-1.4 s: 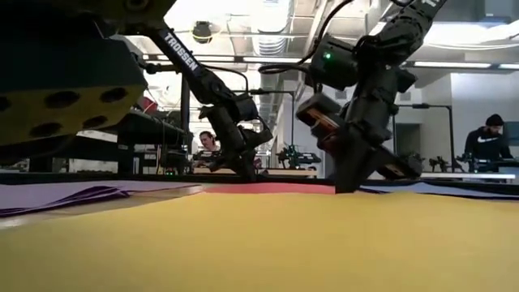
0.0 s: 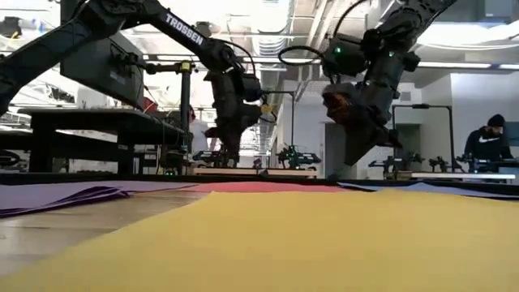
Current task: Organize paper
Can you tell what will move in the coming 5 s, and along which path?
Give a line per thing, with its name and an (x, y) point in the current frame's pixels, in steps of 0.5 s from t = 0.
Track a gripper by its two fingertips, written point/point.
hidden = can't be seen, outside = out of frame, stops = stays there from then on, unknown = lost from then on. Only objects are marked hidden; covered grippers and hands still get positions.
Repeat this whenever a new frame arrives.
left gripper: (232, 161)/(236, 161) (242, 169)/(246, 169) (252, 178)/(257, 178) (263, 187)/(267, 187) (254, 176)/(257, 176) (240, 162)/(243, 162) (224, 156)/(228, 156) (203, 176)/(207, 176) (194, 188)/(197, 188) (200, 189)/(204, 189) (203, 186)/(206, 186)
right gripper: (345, 164)/(351, 165) (351, 172)/(356, 174) (356, 181)/(361, 182) (361, 190)/(366, 191) (360, 190)/(365, 191) (359, 190)/(364, 191) (358, 190)/(363, 191) (355, 190)/(360, 191) (349, 190)/(353, 191) (338, 190)/(343, 190) (335, 183)/(340, 184)

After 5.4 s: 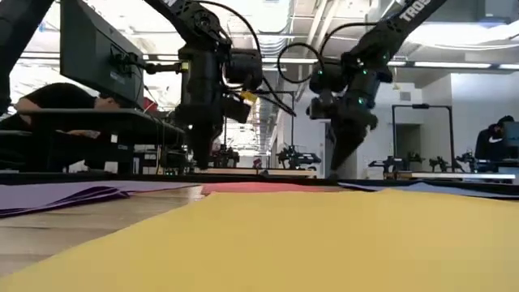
red paper: (268, 187) (264, 187) (268, 187) (278, 187) (284, 187) stops
left gripper: (201, 170)/(204, 170) (200, 118)/(204, 118) (193, 106)/(197, 105) (188, 107)/(192, 107) (180, 107)/(185, 107) (161, 106)/(166, 106) (139, 120)/(146, 120) (110, 158)/(126, 158) (90, 178)/(110, 178) (94, 182)/(111, 182) (83, 184)/(107, 185)
right gripper: (331, 170)/(335, 170) (292, 167)/(296, 168) (295, 189)/(300, 190) (305, 189)/(310, 189) (312, 169)/(317, 171) (311, 126)/(316, 129) (314, 103)/(319, 110) stops

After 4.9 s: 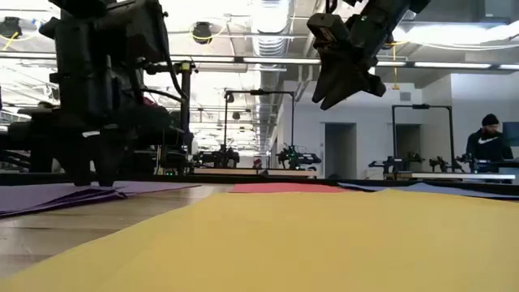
left gripper: (81, 186)/(106, 187) (89, 179)/(109, 180) (96, 172)/(113, 173) (104, 165)/(116, 165) (79, 174)/(93, 174) (86, 182)/(94, 183) (91, 183)/(97, 183) (146, 157)/(151, 157) (165, 161)/(170, 161) (173, 173)/(177, 173) (180, 185)/(184, 185)
right gripper: (313, 102)/(322, 109) (313, 103)/(322, 110) (314, 104)/(321, 111) (314, 105)/(321, 111) (312, 109)/(321, 115) (312, 109)/(321, 115) (312, 109)/(321, 115) (313, 109)/(321, 115) (314, 110)/(322, 116) (316, 112)/(324, 117) (318, 113)/(325, 118)

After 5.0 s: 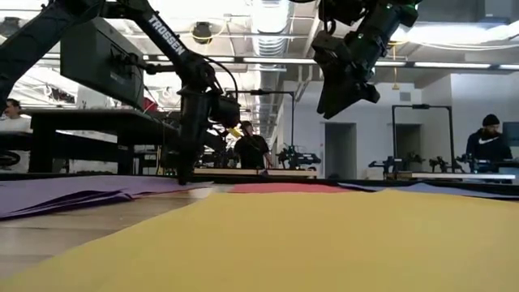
purple paper sheet: (130, 184) (139, 166) (147, 147) (152, 140) (153, 138) (152, 137) (162, 127) (172, 122) (173, 124) (173, 124) (178, 123)
orange paper sheet: (138, 187) (147, 168) (157, 148) (162, 142) (162, 139) (162, 138) (172, 129) (182, 125) (184, 127) (183, 127) (188, 126)
left gripper: (180, 185)/(184, 185) (189, 137)/(193, 137) (197, 89)/(201, 90) (201, 72)/(204, 72) (201, 66)/(205, 66) (201, 63)/(204, 63) (201, 46)/(205, 46) (202, 38)/(206, 38) (204, 38)/(208, 38) (206, 35)/(210, 35) (208, 34)/(212, 33)
right gripper: (318, 113)/(325, 118) (300, 88)/(306, 97) (282, 63)/(288, 76) (253, 62)/(258, 74) (235, 73)/(240, 84) (232, 77)/(235, 83) (240, 78)/(242, 81) (246, 74)/(249, 79) (244, 76)/(248, 84) (239, 84)/(246, 94) (242, 83)/(248, 93)

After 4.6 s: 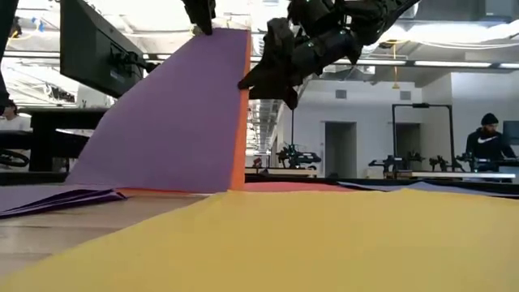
purple paper sheet: (173, 124) (180, 123) (187, 122) (192, 121) (199, 122) (212, 121) (212, 121) (215, 119) (221, 107) (204, 77) (187, 46)
orange paper sheet: (183, 127) (189, 126) (195, 125) (218, 126) (297, 141) (346, 167) (364, 184) (342, 187) stops
left gripper: (207, 35)/(211, 35) (209, 33)/(212, 33) (210, 32)/(214, 31) (210, 31)/(213, 30) (209, 32)/(213, 31) (218, 35)/(222, 35) (218, 35)/(222, 34) (221, 33)/(225, 32) (229, 30)/(233, 29) outside outside
right gripper: (238, 86)/(246, 97) (243, 82)/(249, 92) (248, 78)/(252, 87) (259, 76)/(262, 83) (300, 99)/(304, 101) (341, 127)/(347, 133) (343, 111)/(351, 124) (268, 60)/(271, 79) (233, 72)/(237, 75) outside outside

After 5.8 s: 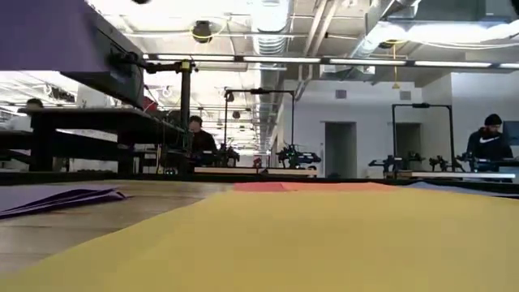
purple paper sheet: (36, 24) (48, 83) (52, 130) (32, 137) (16, 142) (16, 145) (16, 143) (21, 145) (22, 149) (16, 138) (20, 140)
right gripper: outside outside (25, 120)/(30, 126) (11, 130)/(13, 137) (0, 137)/(0, 146) (0, 135)/(0, 143) (0, 128)/(0, 135) (0, 130)/(0, 136) (0, 142)/(0, 149) (0, 130)/(0, 137) (0, 112)/(0, 139)

